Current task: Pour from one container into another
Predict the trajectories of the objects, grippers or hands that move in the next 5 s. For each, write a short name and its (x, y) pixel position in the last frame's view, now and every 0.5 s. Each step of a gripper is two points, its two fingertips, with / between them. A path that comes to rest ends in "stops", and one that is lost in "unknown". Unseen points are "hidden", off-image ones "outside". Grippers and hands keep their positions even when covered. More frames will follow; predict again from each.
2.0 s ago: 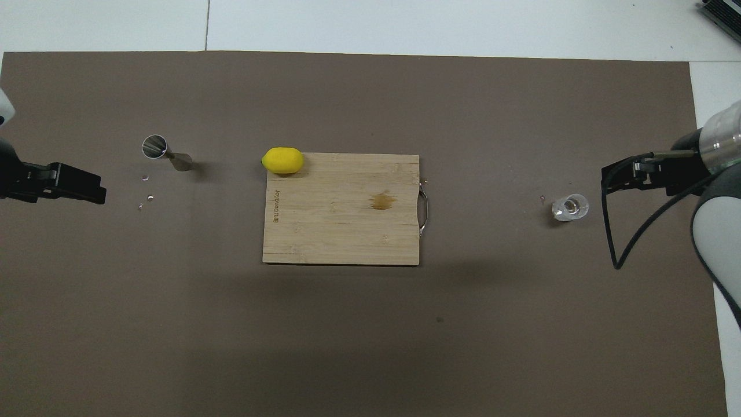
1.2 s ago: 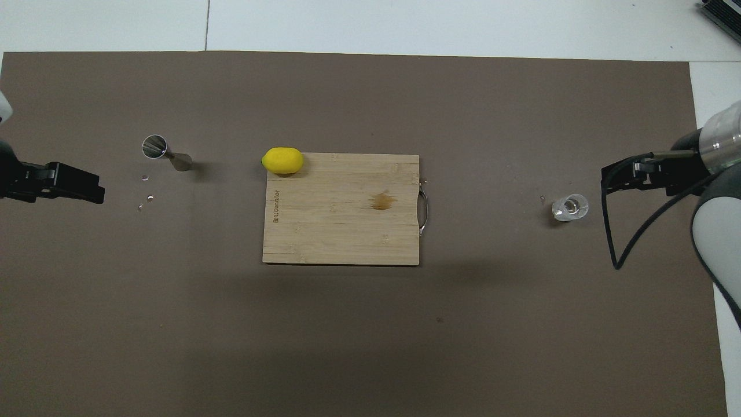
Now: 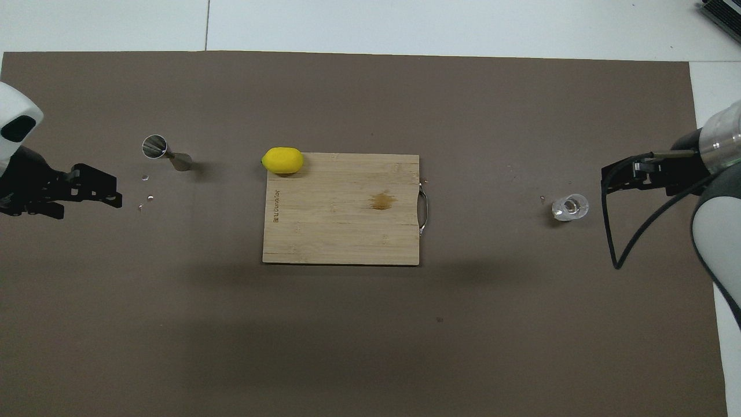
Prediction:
steel jigger: (166, 153) (166, 153) (166, 153) (166, 153) (166, 153) (166, 153) (166, 153) (165, 152) (166, 144) (177, 121) (269, 129)
robot's left gripper: (111, 203)/(55, 214) (110, 169)/(95, 218) (98, 153)/(117, 194) (120, 155)/(141, 187) (117, 140)/(142, 171) (131, 131)/(155, 164) (136, 126)/(159, 157) (140, 129)/(159, 153) (144, 131)/(157, 148) (156, 100)/(169, 122) (261, 105)/(271, 130)

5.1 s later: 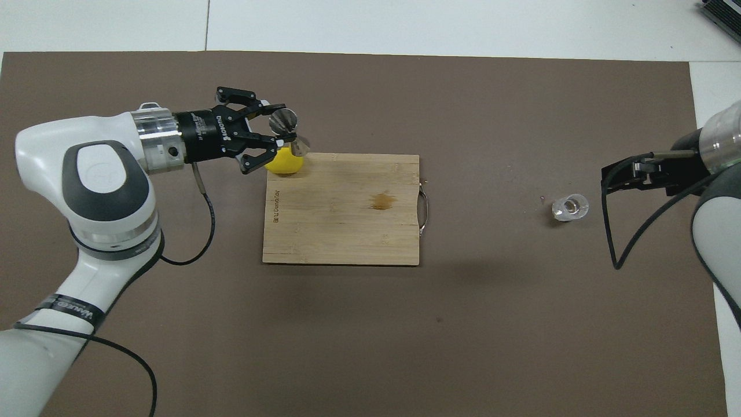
steel jigger: (289, 131) (362, 150) (373, 158) (383, 167) (385, 171) (381, 175) stops
robot's left gripper: (283, 108)/(293, 133) (354, 128)/(367, 151) (368, 140)/(380, 162) (379, 148)/(391, 170) (380, 152)/(392, 173) (370, 145)/(391, 185) (381, 141)/(401, 187) (305, 125)/(308, 176) (188, 94)/(184, 147) (140, 106)/(105, 149) (131, 150)/(76, 164)
robot's right gripper: (667, 188)/(606, 187) (667, 188)/(606, 187) (667, 188)/(606, 187) (667, 188)/(606, 187) (667, 188)/(606, 187) (667, 188)/(606, 187) (667, 188)/(607, 187) (662, 182)/(604, 172) (578, 177)/(539, 137) (508, 177)/(483, 129) (581, 194)/(562, 145)

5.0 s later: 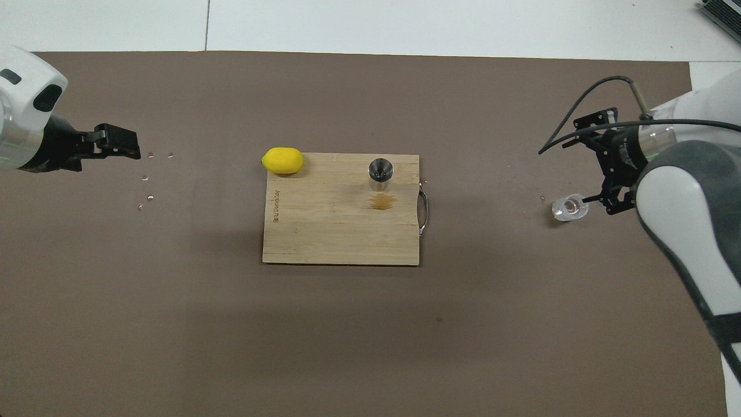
small clear glass: (570, 207) (570, 207) (570, 207) (570, 207) (569, 208) (568, 209) (564, 207) (540, 191) (491, 158) (445, 148) (423, 147)
robot's left gripper: (130, 153)/(74, 165) (116, 204)/(54, 205) (109, 207)/(46, 207) (100, 204)/(34, 203) stops
robot's right gripper: (586, 196)/(567, 147) (623, 220)/(609, 176) (610, 227)/(597, 188) (587, 224)/(576, 186) (578, 230)/(568, 192) (567, 223)/(562, 196) (563, 220)/(558, 199) (535, 205)/(530, 182) (484, 173)/(483, 148) (445, 166)/(444, 141) (426, 163)/(425, 138)

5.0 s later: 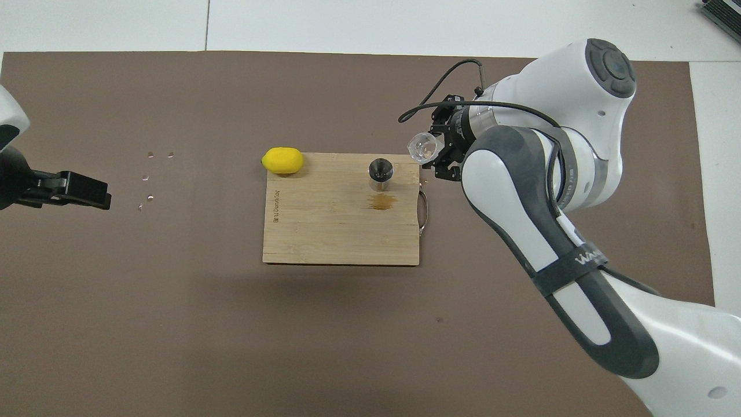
small clear glass: (424, 147) (409, 149) (402, 156) (399, 162) (397, 166) (395, 169) (395, 169) (399, 163) (426, 151) (488, 148) (550, 173)
robot's right gripper: (426, 164)/(425, 139) (415, 164)/(412, 139) (412, 169)/(406, 145) (411, 171)/(403, 147) (410, 173)/(401, 149) (412, 172)/(401, 150) (412, 172)/(401, 149) (411, 174)/(402, 150) (427, 163)/(422, 138) (484, 160)/(480, 135) (546, 187)/(542, 164)

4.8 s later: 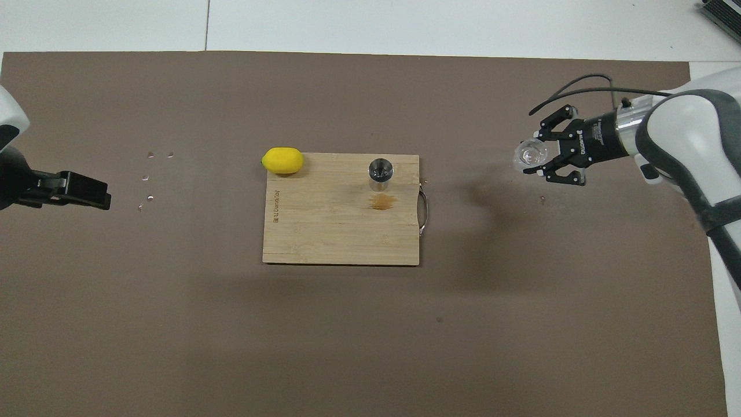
small clear glass: (531, 155) (569, 190) (572, 201) stops
robot's right gripper: (525, 170)/(522, 147) (565, 203)/(561, 182) (568, 214)/(563, 193) (585, 215)/(577, 177) (626, 211)/(606, 170) (604, 214)/(562, 190) (592, 196)/(542, 178) (618, 190)/(559, 178) (628, 202)/(566, 193) (627, 201)/(565, 195) (644, 196)/(583, 194)

